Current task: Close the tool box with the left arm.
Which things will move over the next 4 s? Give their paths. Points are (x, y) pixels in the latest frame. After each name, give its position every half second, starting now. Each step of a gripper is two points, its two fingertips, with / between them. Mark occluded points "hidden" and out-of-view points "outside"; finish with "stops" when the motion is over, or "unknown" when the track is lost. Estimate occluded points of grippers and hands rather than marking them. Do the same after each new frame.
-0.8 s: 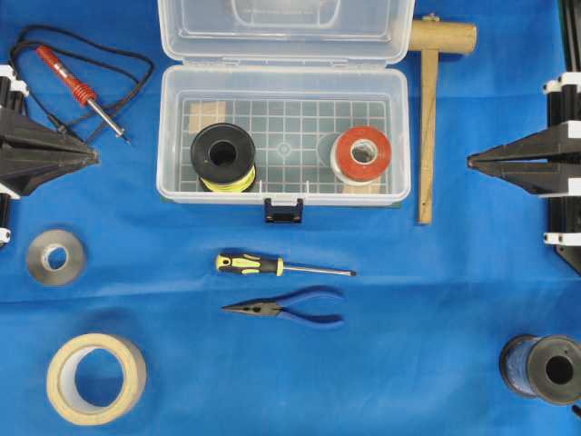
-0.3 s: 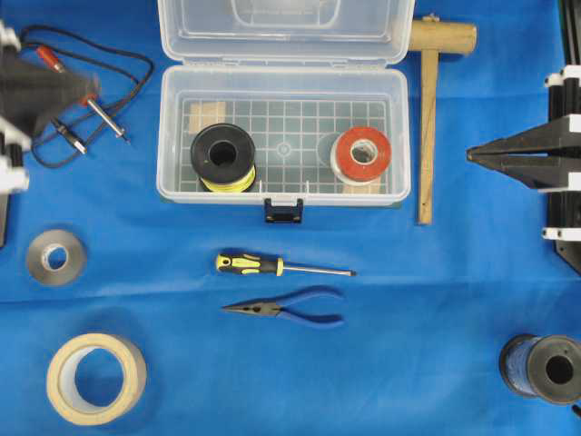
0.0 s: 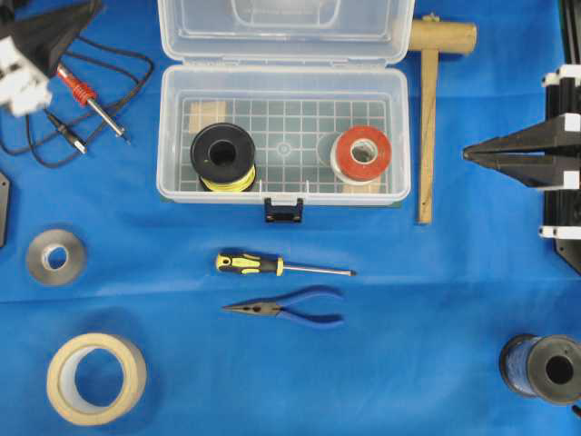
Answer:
clear plastic tool box lid: (286, 13) (286, 13) (286, 12) (286, 11) (295, 28) (303, 49) (296, 74) (290, 99) (285, 118)
left gripper: (100, 2)/(102, 6) outside outside outside outside (214, 69)/(212, 125) (165, 88)/(163, 146) (116, 106)/(114, 167) (78, 120)/(76, 183)
right gripper: (463, 151)/(463, 156) (458, 142)/(458, 147) (455, 144)/(455, 150) (452, 147)/(452, 152) (452, 147)/(452, 153) (453, 147)/(453, 152) (455, 146)/(455, 152) (458, 146)/(458, 151) (460, 145)/(460, 151)

